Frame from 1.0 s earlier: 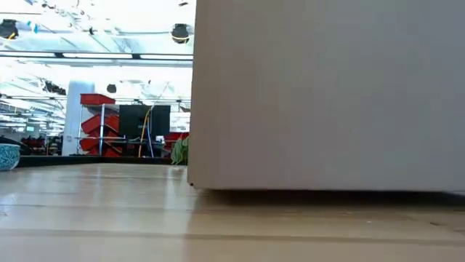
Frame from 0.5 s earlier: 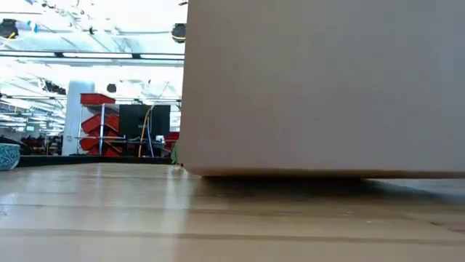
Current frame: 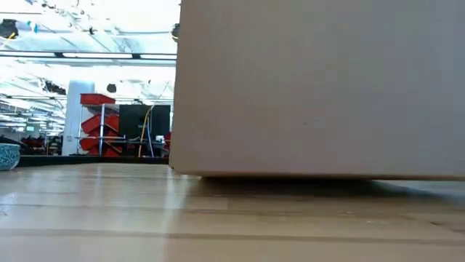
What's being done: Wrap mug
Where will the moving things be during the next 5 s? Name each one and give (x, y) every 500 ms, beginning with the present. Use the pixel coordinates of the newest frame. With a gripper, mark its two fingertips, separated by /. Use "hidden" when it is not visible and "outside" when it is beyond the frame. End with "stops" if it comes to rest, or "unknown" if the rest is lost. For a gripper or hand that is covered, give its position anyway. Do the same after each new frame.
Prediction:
brown cardboard box: (331, 67) (286, 75) (264, 79) (261, 80) (268, 80) (272, 80) (268, 79) (264, 79) stops
left gripper: outside (183, 9)/(179, 15) outside outside outside outside outside outside outside (97, 32)/(96, 37) (111, 31)/(110, 36)

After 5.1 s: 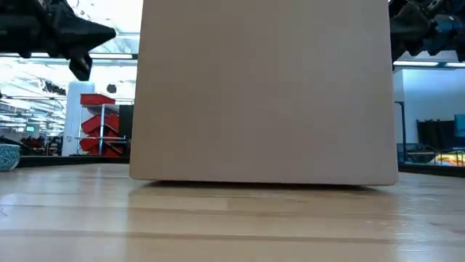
left gripper: (115, 31)/(114, 36) (120, 44)/(119, 48) (122, 53)/(121, 57) (123, 57)/(122, 61) (123, 57)/(122, 61) (123, 57)/(122, 61) (123, 57)/(122, 61) (123, 57)/(122, 61) (119, 54)/(118, 58) stops
right gripper: (369, 25)/(370, 30) (373, 42)/(374, 47) (373, 59)/(374, 64) (374, 64)/(374, 69) (385, 51)/(386, 55) (376, 63)/(377, 68) stops

